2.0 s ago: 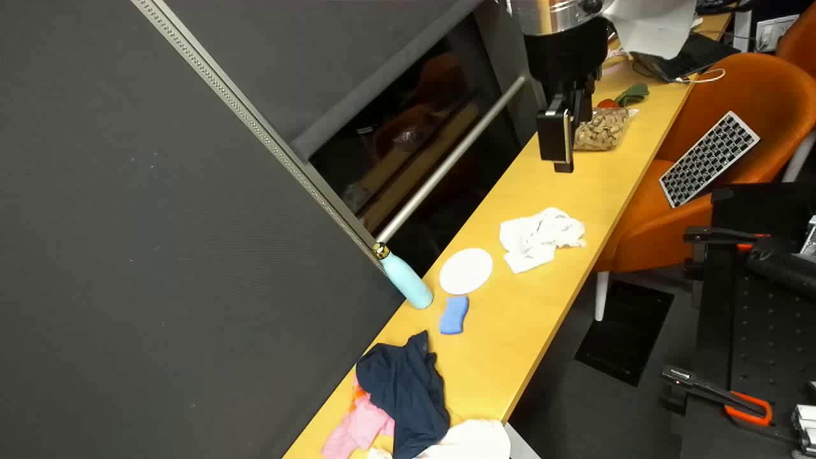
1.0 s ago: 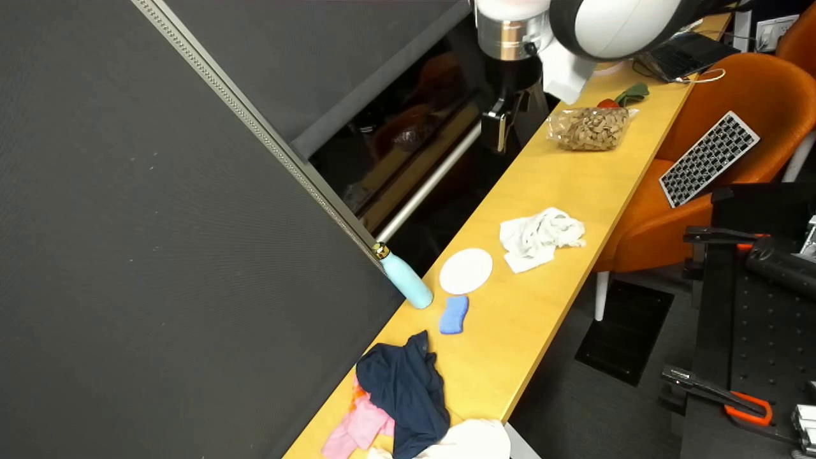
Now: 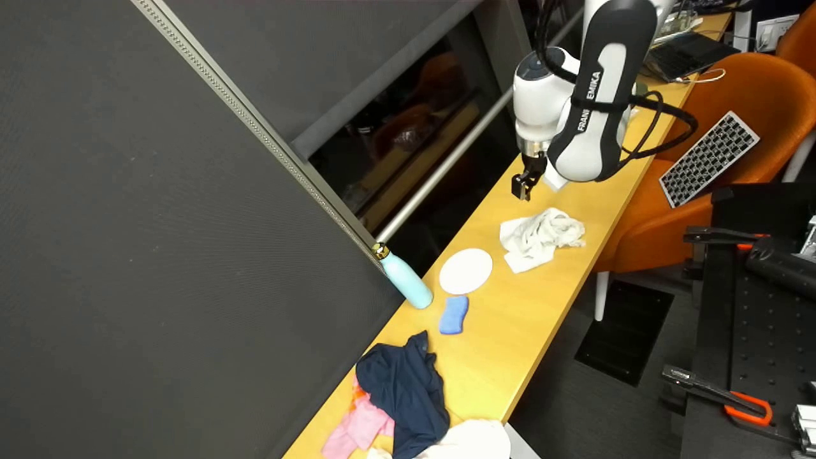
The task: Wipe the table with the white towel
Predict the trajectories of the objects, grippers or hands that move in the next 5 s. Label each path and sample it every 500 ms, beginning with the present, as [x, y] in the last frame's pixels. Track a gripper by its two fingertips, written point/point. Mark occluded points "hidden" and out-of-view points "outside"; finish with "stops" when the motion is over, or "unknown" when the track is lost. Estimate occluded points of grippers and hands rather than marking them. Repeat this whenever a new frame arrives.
white towel: [539, 238] [539, 238] [539, 238] [539, 239] [530, 252] [521, 264] [521, 291] [515, 315] [493, 340] [498, 328] [516, 282]
small white plate: [465, 270] [465, 270] [465, 270] [465, 270] [462, 272] [460, 274] [457, 277] [456, 282] [454, 283] [455, 275] [455, 263]
blue sponge: [454, 315] [454, 315] [454, 315] [454, 315] [454, 315] [454, 315] [452, 318] [451, 319] [440, 324] stops
gripper: [553, 174]/[527, 197] [551, 196]/[523, 215] [550, 214]/[523, 230] [554, 227]/[534, 239] [539, 240]/[534, 242] [522, 263]/[518, 264] [524, 289]/[520, 290] [516, 305]/[512, 308] [488, 328]/[485, 332] [502, 318]/[498, 321] [522, 273]/[519, 276]

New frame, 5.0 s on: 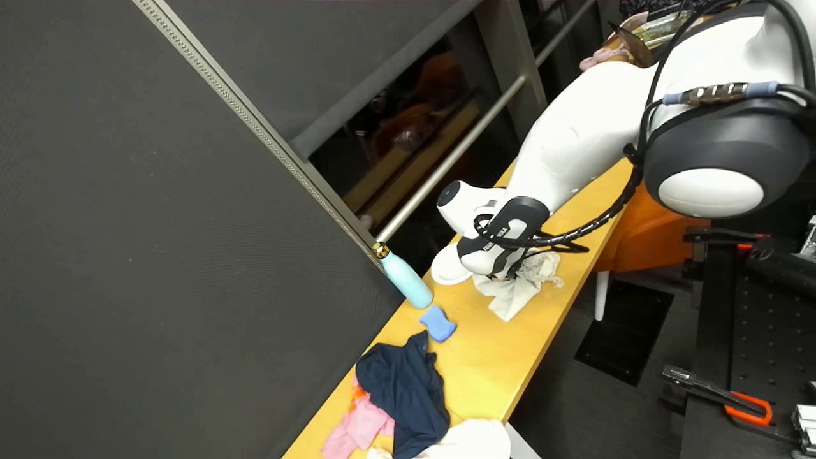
white towel: [516, 282] [504, 308] [492, 334] [492, 341] [513, 309] [548, 286] [528, 298] [494, 319] [489, 343] [515, 326] [527, 301]
blue sponge: [439, 324] [438, 326] [437, 329] [436, 330] [436, 330] [436, 330] [436, 330] [436, 330] [440, 335] [447, 338] [447, 338]
gripper: [522, 273]/[519, 276] [518, 278]/[515, 282] [480, 328]/[478, 332] [496, 328]/[493, 332] [517, 299]/[514, 303] [554, 273]/[551, 277] [541, 285]/[538, 289] [496, 297]/[493, 301] [473, 334]/[470, 337] [525, 319]/[522, 322] [530, 290]/[528, 295]

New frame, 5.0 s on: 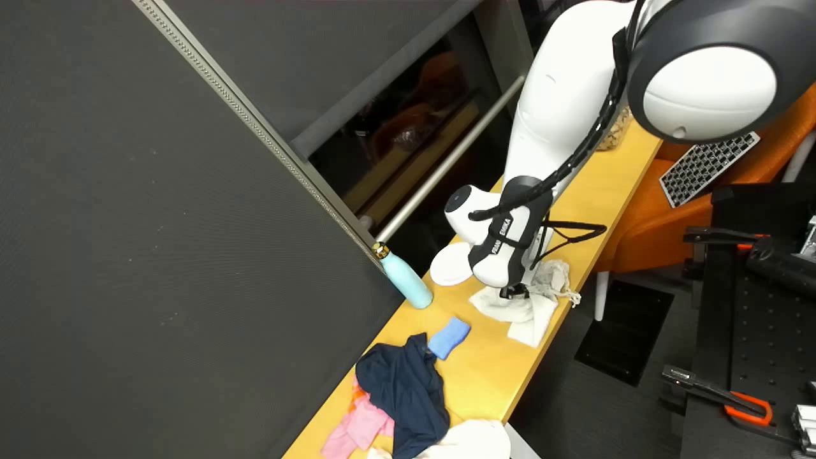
white towel: [527, 301] [487, 332] [473, 343] [435, 329] [421, 349] [395, 373] [397, 386] [399, 399] [400, 407] stops
blue sponge: [447, 338] [443, 343] [435, 348] hidden hidden hidden hidden hidden [433, 329] stops
gripper: [530, 290]/[528, 295] [487, 316]/[485, 320] [460, 327]/[458, 331] [417, 308]/[414, 312] [400, 334]/[397, 338] [370, 369]/[367, 373] [376, 360]/[361, 374] [394, 289]/[371, 314] [420, 245]/[397, 273] [459, 229]/[442, 258] [496, 213]/[479, 241]

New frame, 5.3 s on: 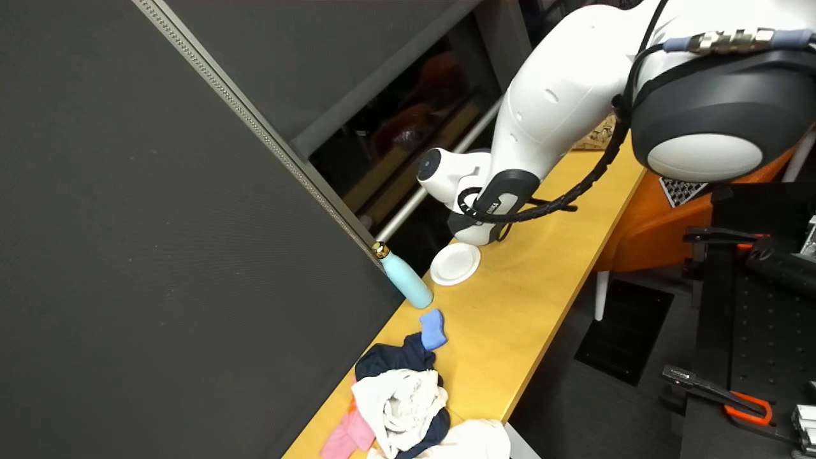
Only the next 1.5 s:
gripper: [508, 212]/[489, 238] [505, 215]/[485, 239] [499, 216]/[480, 240] [487, 219]/[469, 243]

